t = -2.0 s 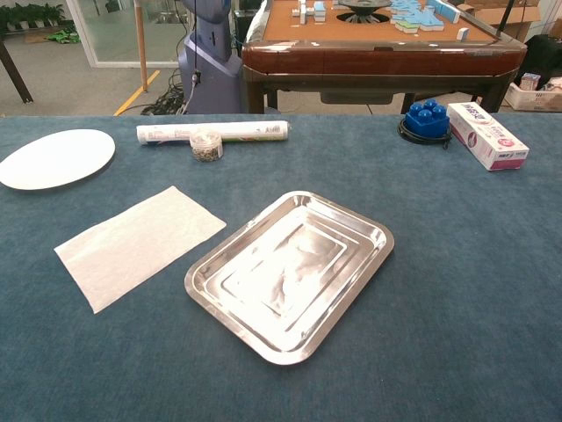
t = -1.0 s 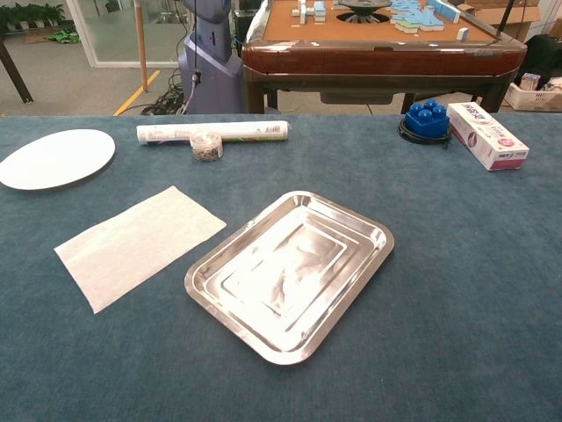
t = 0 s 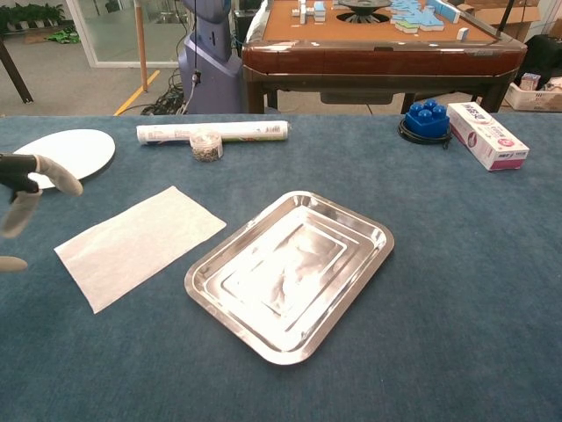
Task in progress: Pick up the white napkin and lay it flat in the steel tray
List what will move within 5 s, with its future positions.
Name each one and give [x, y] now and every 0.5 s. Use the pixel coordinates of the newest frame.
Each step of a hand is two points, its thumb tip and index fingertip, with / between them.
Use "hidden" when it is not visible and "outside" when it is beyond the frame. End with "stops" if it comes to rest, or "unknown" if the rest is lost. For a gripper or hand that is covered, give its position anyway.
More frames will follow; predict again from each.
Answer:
five-fingered robot hand: [25, 265]/[8, 234] [53, 277]/[93, 218] [63, 287]/[108, 233] [59, 293]/[102, 242] [62, 296]/[92, 254] [78, 282]/[96, 258] [67, 285]/[87, 262] [65, 291]/[86, 267] [68, 295]/[90, 270] [77, 297]/[99, 272] [83, 298]/[103, 275]

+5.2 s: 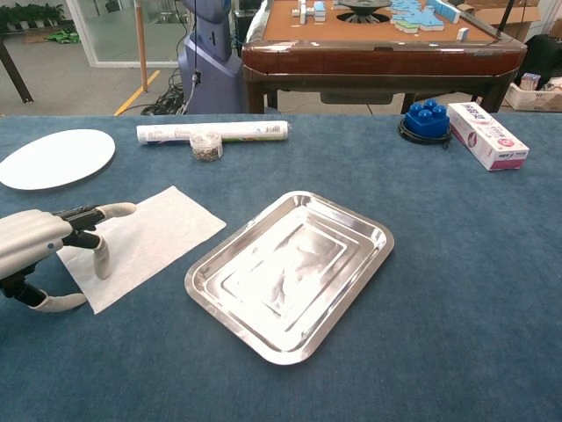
white napkin: [137, 244] [140, 242] [138, 243] [142, 233] [150, 212] [173, 222] [200, 241] [227, 278] [241, 274] [266, 273] [283, 268]
five-fingered robot hand: [85, 297]/[102, 277] [90, 289]/[103, 280] [90, 283]/[97, 279] [89, 251]/[96, 248] [99, 206]/[104, 203] [114, 204]/[121, 202] [131, 215]/[140, 212] [157, 242]/[165, 240] [176, 251]/[183, 250] [212, 271]/[220, 269] [231, 280]/[249, 268]

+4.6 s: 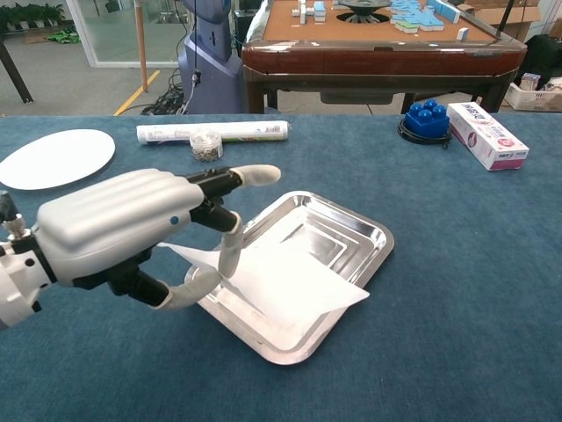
white napkin: [272, 274] [286, 266] [299, 259] stops
five-fingered robot hand: [219, 275]/[226, 274] [234, 281]/[255, 266] [232, 308]/[288, 236] [208, 294]/[266, 225] [222, 264]/[277, 223] [236, 264]/[280, 241] [245, 271]/[279, 260] [245, 270]/[275, 264] [243, 271]/[268, 270] [245, 276]/[266, 278] [247, 280]/[265, 285]

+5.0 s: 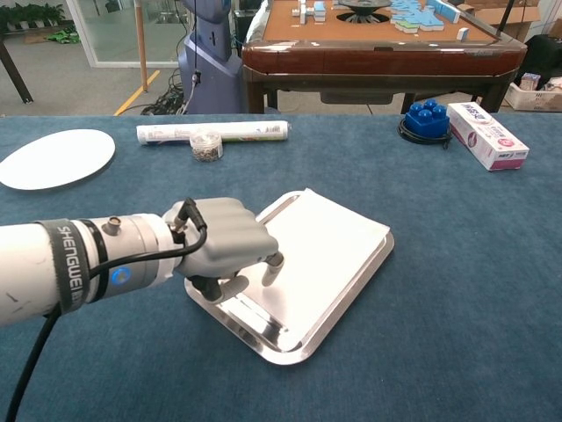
white napkin: [301, 258] [301, 258] [301, 258] [301, 258] [301, 258] [300, 260] [296, 266] [292, 269] stops
five-fingered robot hand: [247, 280]/[265, 285] [248, 282]/[264, 288] [247, 283]/[258, 292] [247, 282]/[257, 292] [252, 276]/[269, 280] [250, 279]/[274, 280] [244, 282]/[267, 284] [237, 281]/[257, 286] [238, 281]/[255, 288] [232, 258]/[251, 264] [136, 186]/[170, 171]

